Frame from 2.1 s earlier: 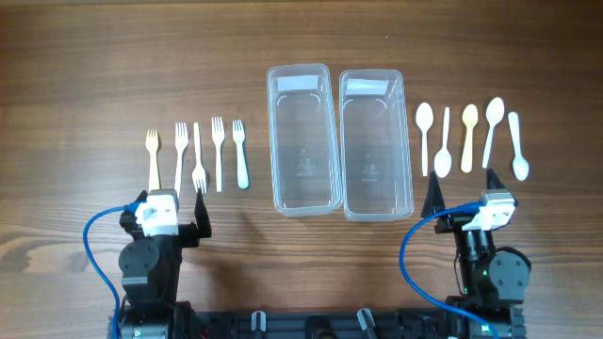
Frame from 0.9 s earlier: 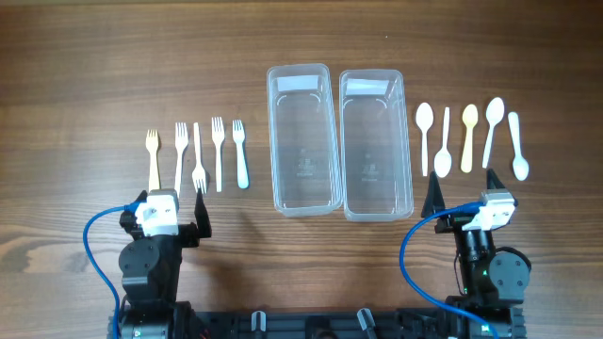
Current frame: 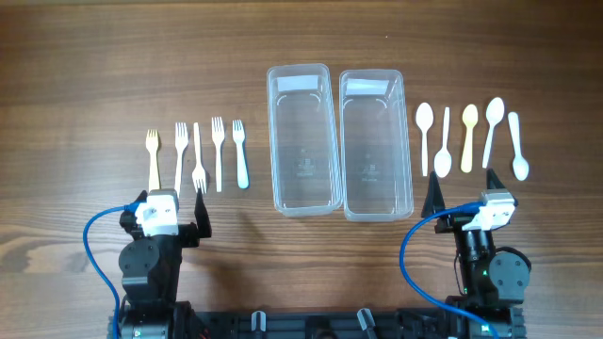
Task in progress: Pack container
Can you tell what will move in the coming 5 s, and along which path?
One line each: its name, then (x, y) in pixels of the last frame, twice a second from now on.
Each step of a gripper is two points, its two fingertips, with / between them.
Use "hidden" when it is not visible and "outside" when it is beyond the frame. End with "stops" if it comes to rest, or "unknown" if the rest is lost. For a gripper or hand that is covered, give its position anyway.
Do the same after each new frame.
white plastic spoon: (424, 135) (424, 135) (424, 135) (424, 135) (424, 135) (424, 135) (424, 135) (424, 135) (424, 135) (428, 129) (433, 120)
robot's right gripper: (434, 173)/(486, 171) (434, 173)/(486, 171) (430, 174)/(483, 167) (456, 117)/(517, 113) (424, 86)/(468, 85) (440, 109)/(458, 109) (425, 133)/(443, 131) (414, 133)/(432, 131) (412, 130)/(430, 129) (412, 134)/(430, 133) (423, 130)/(424, 130)

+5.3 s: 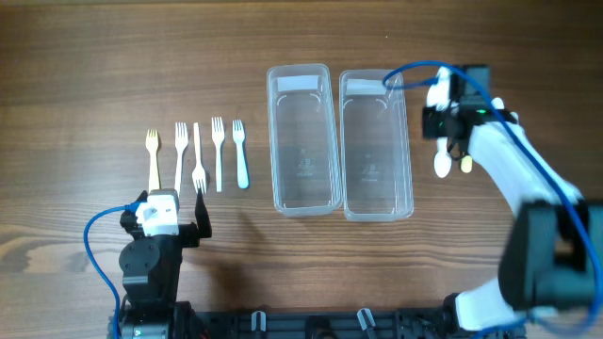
white plastic spoon: (436, 116) (416, 89) (378, 116) (368, 134) (371, 139) stops
white plastic spoon: (444, 147) (444, 147) (444, 147) (444, 147) (444, 147) (444, 147) (444, 147) (444, 147) (438, 139) (411, 106) (398, 121)
robot's right gripper: (438, 115)/(439, 115) (411, 91)/(412, 90) (361, 123)/(361, 123) (359, 120)/(385, 115) (441, 108)/(490, 112) (443, 133)/(462, 135) (438, 134)/(458, 136) (441, 139)/(442, 139) (449, 122)/(450, 122) (405, 98)/(406, 98) (371, 125)/(374, 124)

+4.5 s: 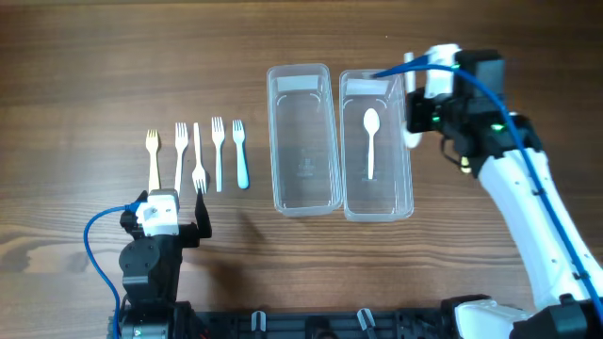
white plastic spoon: (411, 106) (398, 121) (384, 135) (371, 149) stops
yellow plastic spoon: (468, 136) (468, 136) (468, 136) (468, 136) (468, 136) (468, 136) (467, 136) (437, 128) (404, 119) (377, 120) (361, 140)
robot's right gripper: (405, 98)/(406, 98) (371, 125)/(374, 124) (376, 109)/(420, 102) (469, 113)/(498, 118) (460, 131)/(486, 135) (462, 133)/(485, 137) (465, 132)/(467, 132) (467, 125)/(469, 125) (425, 96)/(427, 96) (366, 114)/(369, 113) (355, 129)/(372, 126)

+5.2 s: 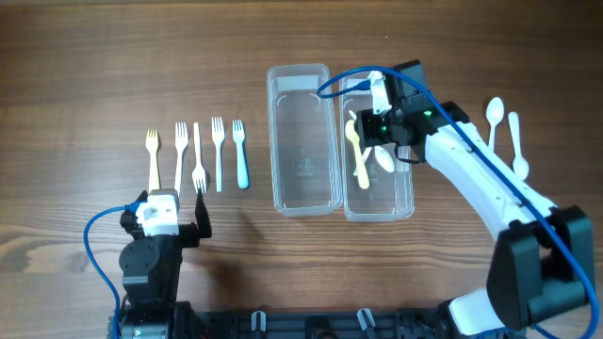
white plastic spoon: (493, 128) hidden (493, 128) (493, 128) (493, 128) (493, 128) (493, 128) (498, 106) (469, 57) (393, 95) (376, 117)
robot's right gripper: (357, 125)/(374, 122) (429, 98)/(452, 98) (454, 87)/(476, 89) (470, 118)/(492, 121) (497, 127)/(514, 132) (481, 137)/(498, 141) (485, 132)/(496, 134) (496, 118)/(497, 118) (455, 63)/(456, 63) (384, 103)/(385, 103) (372, 115)/(394, 111)

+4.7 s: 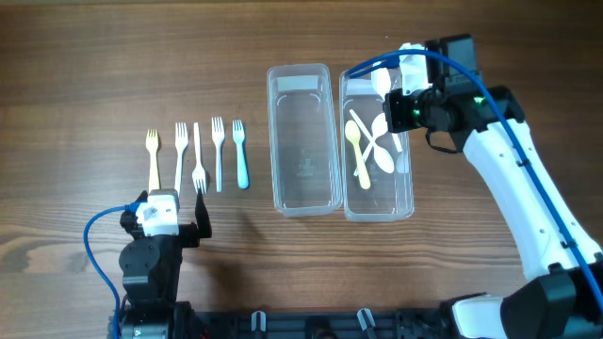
white plastic spoon: (388, 102) (369, 128) (365, 133) (365, 133) (365, 133) (365, 133) (365, 133) (365, 133) (365, 133) (369, 128) (373, 125)
white wide-handled plastic spoon: hidden hidden hidden (517, 149) (517, 149) (514, 148) (490, 138) (434, 114) (383, 115) (368, 137) (364, 134)
robot's right gripper: (383, 106)/(389, 105) (379, 104)/(402, 101) (499, 123)/(525, 129) (520, 147)/(544, 152) (514, 132)/(537, 134) (511, 142)/(514, 142) (514, 127)/(516, 127) (448, 86)/(450, 86) (374, 105)/(376, 104) (355, 123)/(361, 120) (366, 99)/(387, 94)

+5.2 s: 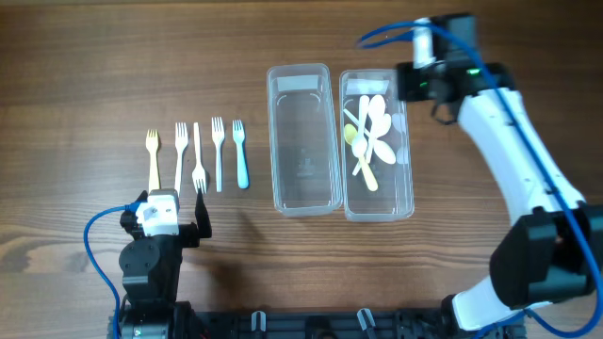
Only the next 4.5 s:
robot's left gripper: (148, 192)/(199, 191) (148, 192)/(199, 191) (148, 192)/(199, 191) (146, 185)/(198, 184) (124, 153)/(177, 141) (153, 123)/(199, 111) (183, 135)/(208, 128) (184, 144)/(204, 138) (188, 155)/(208, 149) (190, 156)/(208, 151)
robot's right gripper: (405, 77)/(436, 74) (466, 74)/(515, 82) stops

